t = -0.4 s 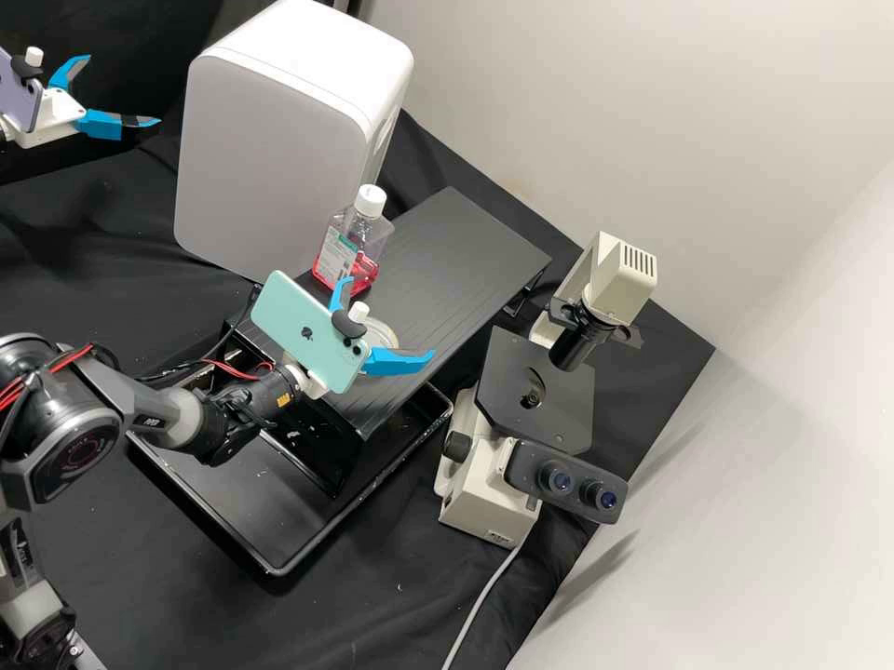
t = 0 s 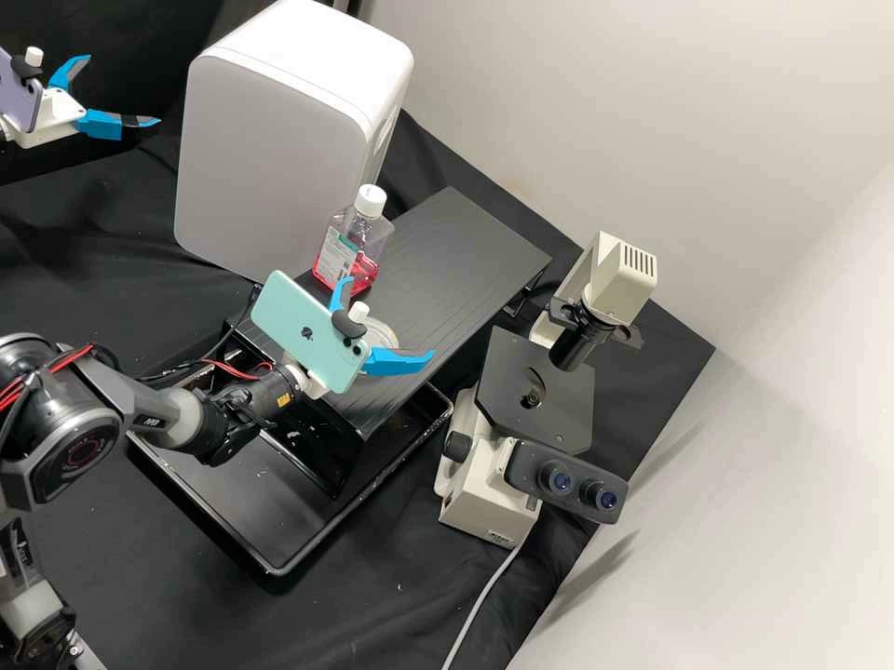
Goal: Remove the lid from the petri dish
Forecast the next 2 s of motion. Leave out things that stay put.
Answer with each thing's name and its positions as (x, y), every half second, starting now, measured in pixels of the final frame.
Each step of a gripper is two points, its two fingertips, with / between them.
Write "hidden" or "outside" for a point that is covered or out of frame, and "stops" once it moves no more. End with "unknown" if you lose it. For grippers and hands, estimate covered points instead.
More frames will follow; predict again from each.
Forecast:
robot's left gripper: (149, 124)/(82, 65) (162, 139)/(100, 81) (162, 200)/(118, 141) (145, 243)/(118, 178) (147, 285)/(133, 210)

